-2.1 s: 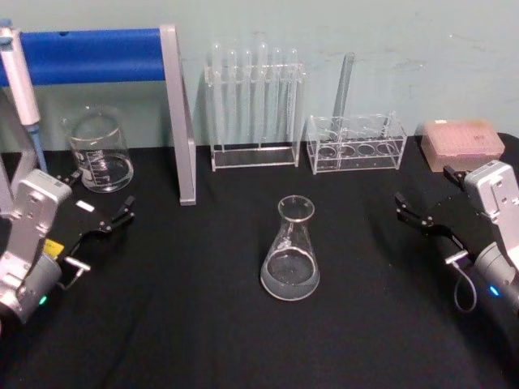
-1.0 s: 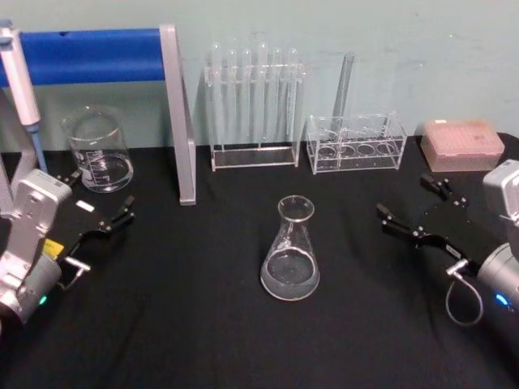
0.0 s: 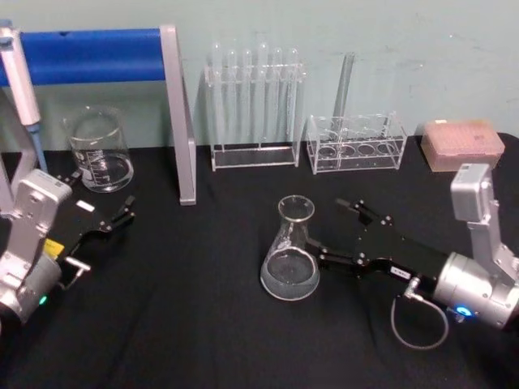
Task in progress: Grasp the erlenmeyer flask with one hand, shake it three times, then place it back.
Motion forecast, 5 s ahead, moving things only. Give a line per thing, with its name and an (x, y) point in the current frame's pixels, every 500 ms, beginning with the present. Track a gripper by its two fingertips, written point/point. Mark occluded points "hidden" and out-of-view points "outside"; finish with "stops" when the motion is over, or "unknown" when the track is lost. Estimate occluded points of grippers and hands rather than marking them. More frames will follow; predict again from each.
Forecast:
glass erlenmeyer flask: (291, 253) (291, 253) (291, 253) (291, 253) (291, 253) (291, 253) (294, 241) (298, 225) (341, 167) (365, 167) (312, 190)
robot's right gripper: (311, 244)/(340, 207) (285, 239)/(312, 203) (275, 239)/(301, 203) (275, 239)/(301, 202) (275, 237)/(301, 203) (280, 229)/(295, 210) (282, 228)/(294, 211) (291, 199)/(305, 184) (338, 137)/(358, 125) (377, 131)/(399, 121) (311, 156)/(330, 141)

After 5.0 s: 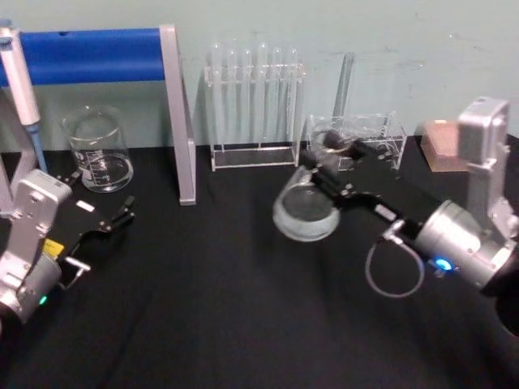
glass erlenmeyer flask: (312, 190) (277, 199) (328, 176) (426, 165) (358, 171) (259, 206) (259, 202) (342, 175) (411, 169) (367, 182) (278, 205)
robot's right gripper: (311, 156)/(330, 141) (240, 186)/(256, 167) (326, 144)/(346, 131) (427, 133)/(451, 125) (354, 139)/(376, 128) (250, 176)/(266, 159) (251, 172)/(268, 155) (339, 144)/(359, 132) (426, 135)/(450, 126) (364, 150)/(385, 138) (257, 183)/(274, 165)

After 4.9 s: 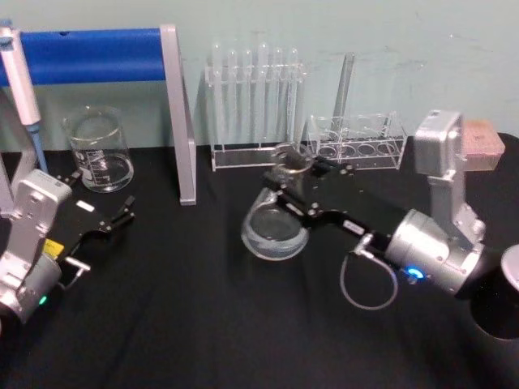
glass erlenmeyer flask: (280, 206) (272, 204) (340, 180) (332, 183) (300, 194) (268, 204) (257, 212) (251, 227) (253, 245) (257, 257) (260, 265)
robot's right gripper: (272, 177)/(289, 160) (249, 183)/(265, 164) (337, 146)/(357, 134) (397, 141)/(420, 132) (363, 145)/(385, 134) (261, 174)/(278, 157) (247, 184)/(262, 166) (239, 201)/(253, 181) (241, 221)/(253, 201) (246, 232)/(256, 212) (247, 242)/(256, 222)

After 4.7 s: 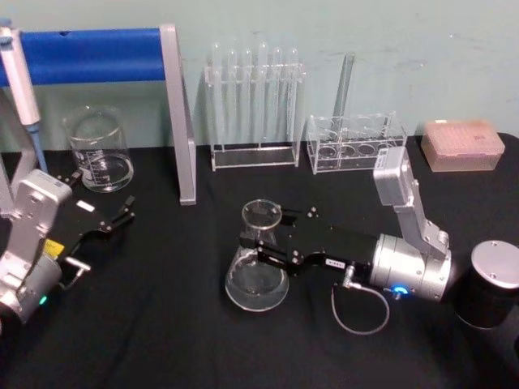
glass erlenmeyer flask: (258, 260) (261, 268) (263, 273) (264, 276) (266, 279) stops
robot's right gripper: (247, 236)/(257, 216) (248, 244)/(258, 224) (250, 249)/(259, 229) (251, 253)/(260, 232) (253, 255)/(263, 235) (253, 255)/(263, 236) (253, 256)/(263, 236) (252, 258)/(264, 235) (249, 268)/(269, 227) (248, 269)/(270, 226) (260, 274)/(281, 230)

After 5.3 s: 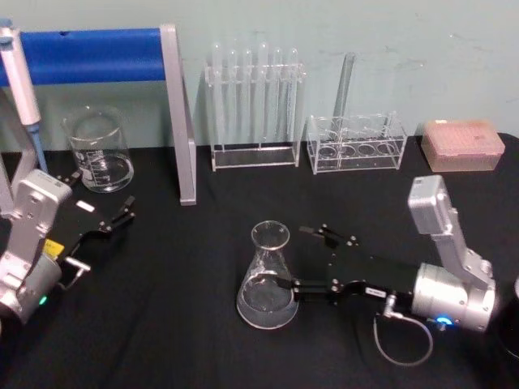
robot's right gripper: (282, 277)/(304, 233) (331, 256)/(360, 219) (331, 217)/(366, 188) (321, 204)/(359, 181) (319, 207)/(357, 185) stops

